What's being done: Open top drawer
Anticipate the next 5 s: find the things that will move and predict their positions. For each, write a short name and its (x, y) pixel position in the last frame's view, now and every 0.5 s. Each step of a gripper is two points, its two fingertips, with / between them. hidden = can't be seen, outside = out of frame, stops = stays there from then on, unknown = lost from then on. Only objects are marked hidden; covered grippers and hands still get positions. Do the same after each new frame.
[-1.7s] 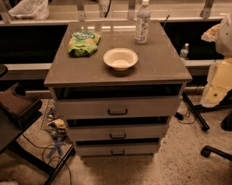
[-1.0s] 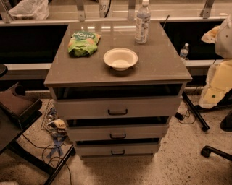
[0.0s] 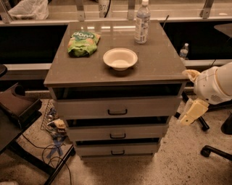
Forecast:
robot gripper with yellow fingers: (183, 73)/(181, 124) (181, 74)/(179, 124) (180, 78)/(178, 125) (177, 84)/(175, 128) (171, 89)/(169, 132) (167, 89)/(165, 131) (160, 89)/(158, 130) (154, 91)/(152, 127) (152, 95)/(150, 118) (152, 98)/(151, 111) (151, 99)/(151, 110)

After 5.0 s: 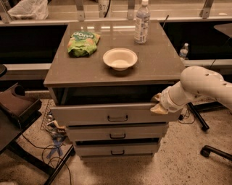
grey top drawer: (117, 106) (118, 107) (118, 108) (118, 110) stops
robot gripper with yellow fingers: (151, 99)/(151, 110) (151, 100)/(151, 110) (151, 104)/(151, 113) (152, 107)/(152, 116) (153, 108)/(153, 116) (156, 111)/(157, 118) (160, 115)/(161, 120) (159, 109)/(160, 117) (157, 101)/(157, 120) (154, 93)/(156, 122) (152, 86)/(158, 125)

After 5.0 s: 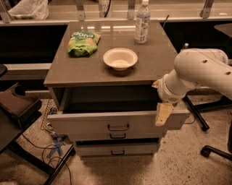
robot gripper with yellow fingers: (152, 86)/(158, 125) (151, 88)/(155, 125) (156, 92)/(159, 132) (161, 95)/(163, 139) (158, 94)/(161, 138) (154, 97)/(159, 140) (153, 102)/(160, 144) (154, 108)/(161, 148) (157, 112)/(160, 147) (157, 113)/(158, 137) (157, 113)/(158, 135)

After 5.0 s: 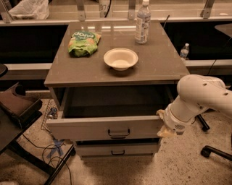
robot gripper with yellow fingers: (157, 113)/(158, 135) (157, 113)/(158, 135) (157, 113)/(158, 135) (157, 113)/(158, 135) (157, 113)/(158, 135) (157, 113)/(158, 136) (157, 113)/(162, 144) (157, 113)/(162, 148) (157, 114)/(159, 137) (157, 114)/(159, 135) (157, 114)/(158, 134)

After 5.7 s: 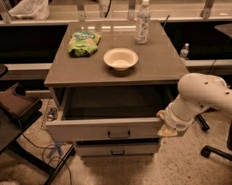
grey top drawer: (119, 115) (119, 115) (119, 116) (119, 117) (119, 119) (119, 121) stops
robot gripper with yellow fingers: (157, 115)/(158, 134) (157, 115)/(159, 134) (157, 116)/(159, 134) (158, 118)/(159, 134) (158, 122)/(160, 134) (160, 129)/(163, 139) (161, 132)/(164, 141) (161, 132)/(164, 142) (161, 132)/(163, 143) (164, 115)/(169, 136) (167, 97)/(174, 130)

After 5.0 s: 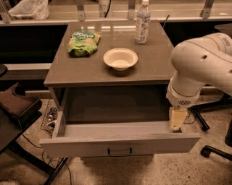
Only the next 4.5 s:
grey top drawer: (119, 123) (119, 123) (119, 123) (119, 123) (119, 123) (120, 127) (120, 131) (120, 135) (120, 137) (120, 137)
robot gripper with yellow fingers: (167, 97)/(174, 130) (166, 106)/(171, 128) (165, 115)/(168, 126) (163, 122)/(165, 126) (157, 126)/(159, 130) (158, 135)/(160, 139) (161, 142)/(164, 146) (166, 148)/(168, 152) (167, 149)/(170, 154) (173, 155)/(175, 160)

